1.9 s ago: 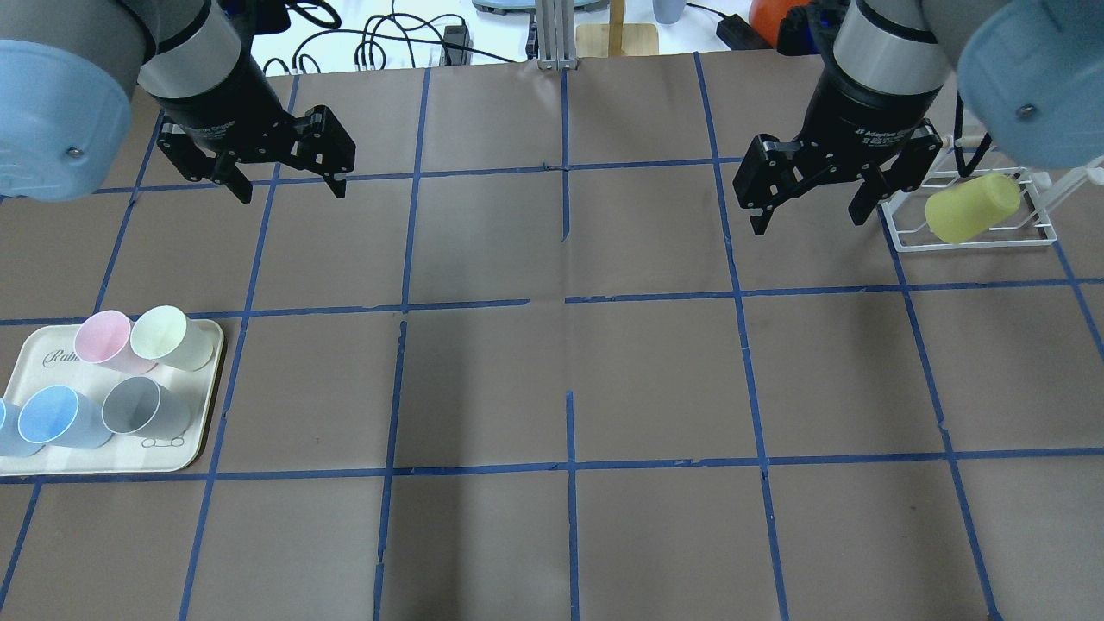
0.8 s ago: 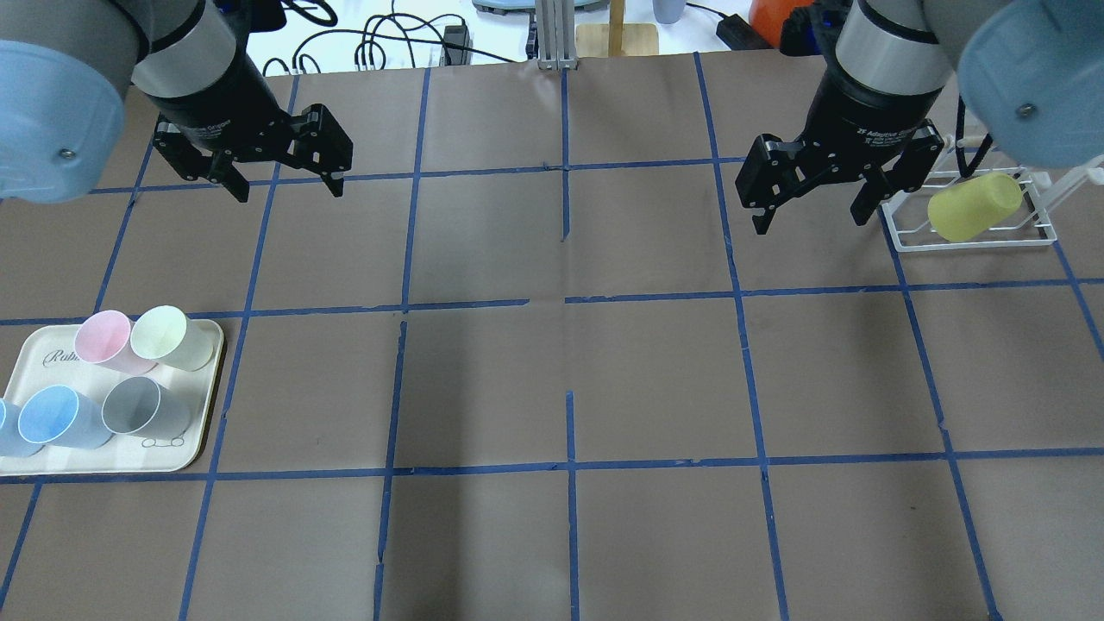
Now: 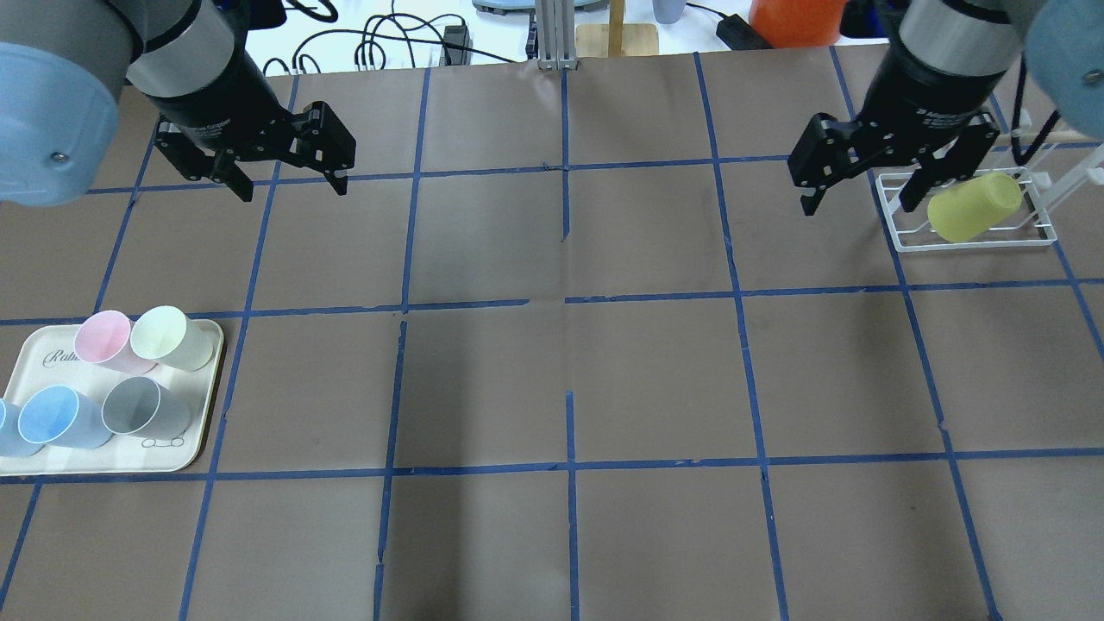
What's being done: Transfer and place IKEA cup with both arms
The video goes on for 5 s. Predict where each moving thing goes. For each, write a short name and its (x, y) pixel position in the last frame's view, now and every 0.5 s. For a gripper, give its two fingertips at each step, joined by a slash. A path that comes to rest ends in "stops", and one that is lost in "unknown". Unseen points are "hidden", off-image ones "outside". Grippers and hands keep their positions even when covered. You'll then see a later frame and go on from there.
robot's right gripper: (809, 209)/(899, 206) (938, 187)/(1027, 183) (965, 184)/(1055, 183) (944, 178)/(1030, 174) (952, 175)/(1033, 169) (989, 178)/(1063, 171) (977, 183)/(1044, 178) (965, 193)/(1029, 188) (957, 201)/(1019, 198) (953, 204)/(1014, 202) (959, 205)/(1007, 203)

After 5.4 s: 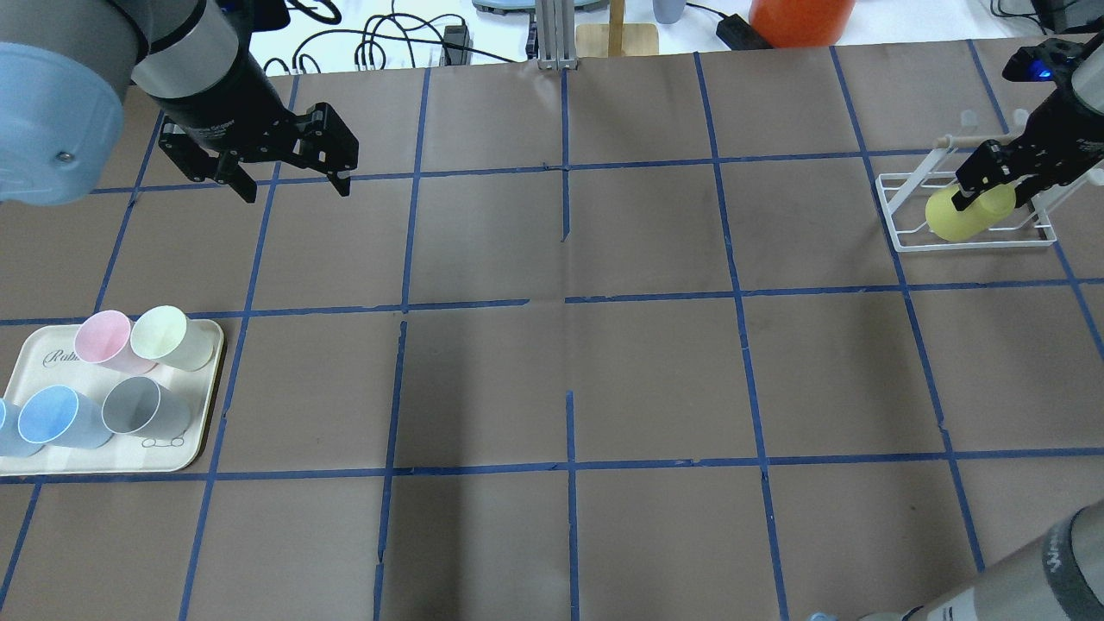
yellow plastic cup: (969, 209) (966, 207) (966, 203) (992, 194) (1011, 186) (945, 163) (811, 122) (669, 86) (580, 70) (546, 68) (539, 67)
robot's left gripper: (258, 196)/(344, 189) (258, 196)/(344, 189) (258, 196)/(344, 189) (259, 196)/(344, 189) (259, 195)/(344, 188) (275, 180)/(355, 161) (345, 127)/(395, 68) (440, 79)/outside (465, 105)/(424, 43) (502, 97)/(465, 40) (512, 92)/(479, 42)
robot's right gripper: (960, 203)/(1013, 201) (957, 209)/(1010, 206) (964, 207)/(1006, 205) (989, 195)/(1034, 194) (1017, 187)/(1065, 188) (959, 167)/(1004, 170) (812, 122)/(846, 133) (669, 80)/(698, 107) (574, 53)/(604, 95) (543, 58)/(575, 104) (542, 57)/(574, 103)

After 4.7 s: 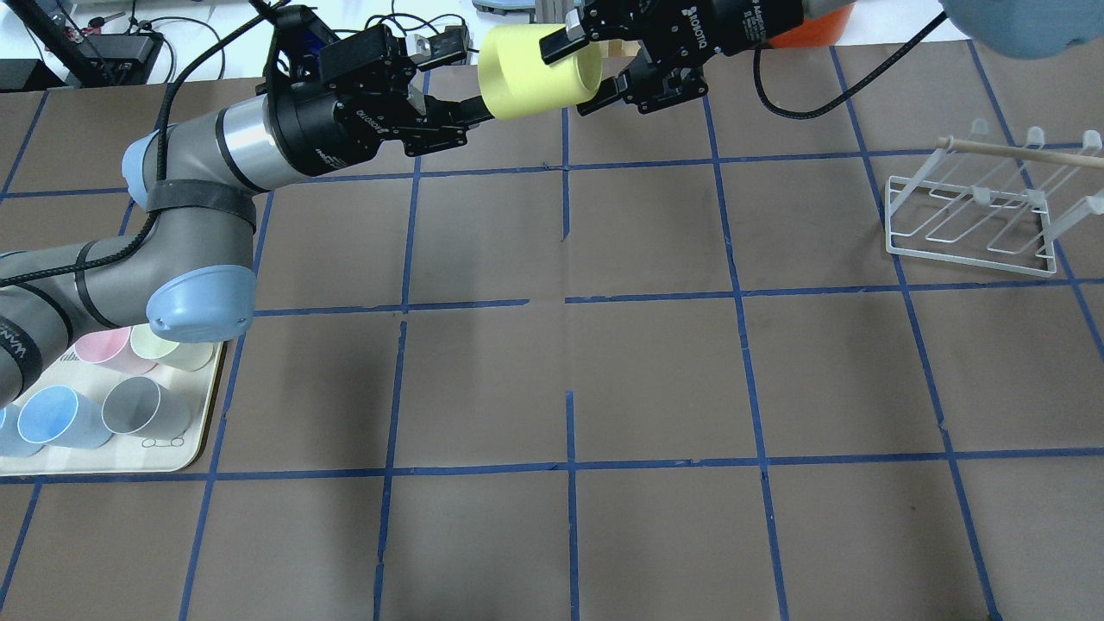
yellow plastic cup: (540, 69) (538, 66) (535, 70) (526, 75) (495, 79) (463, 83) (344, 127) (168, 186) (39, 237) (3, 290) (17, 329)
robot's left gripper: (506, 97)/(470, 42) (518, 88)/(488, 39) (523, 65)/(515, 51) (520, 54)/(518, 52) (508, 47)/(507, 45) (462, 65)/(463, 63) (367, 104)/(369, 102) (198, 187)/(201, 187) (29, 230)/(32, 231) outside (24, 330)/(26, 330)
robot's right gripper: (542, 58)/(574, 104) (541, 54)/(572, 101) (540, 50)/(571, 99) (540, 35)/(582, 105) (565, 46)/(614, 117) (631, 105)/(688, 163) (754, 180)/(833, 211) (771, 180)/(865, 199) (737, 190)/(826, 201) (767, 188)/(855, 196) (768, 201)/(856, 210)

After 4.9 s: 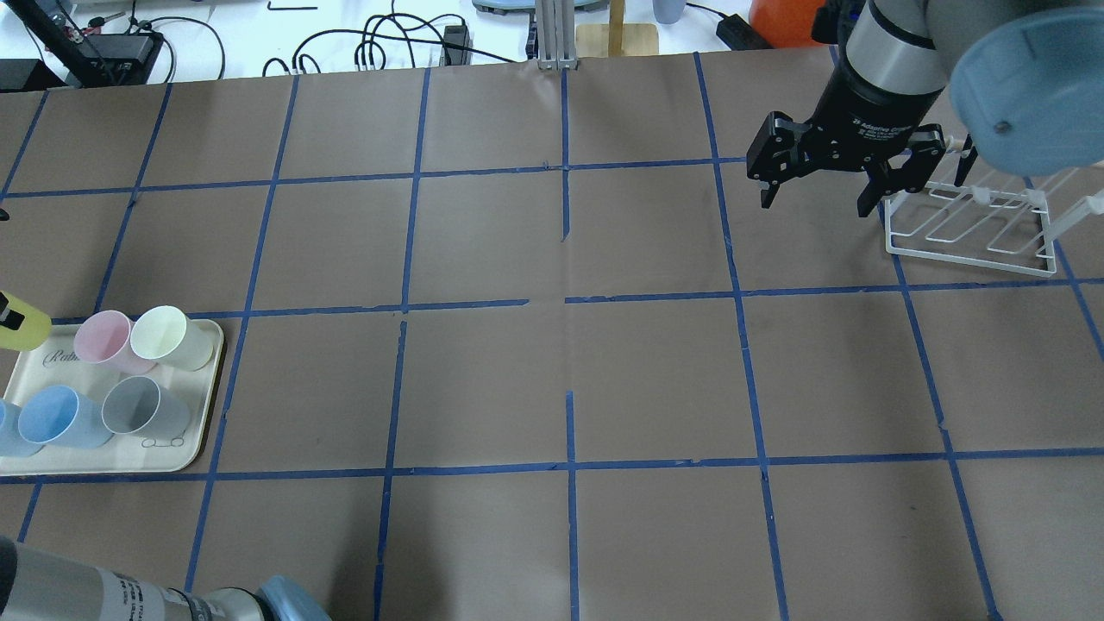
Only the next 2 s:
yellow plastic cup: (9, 321) (35, 344) (48, 347) stops
robot's left gripper: (14, 323)/(16, 323) (45, 346)/(48, 347) (1, 339)/(46, 345) outside/(28, 271) (143, 188)/(222, 180)

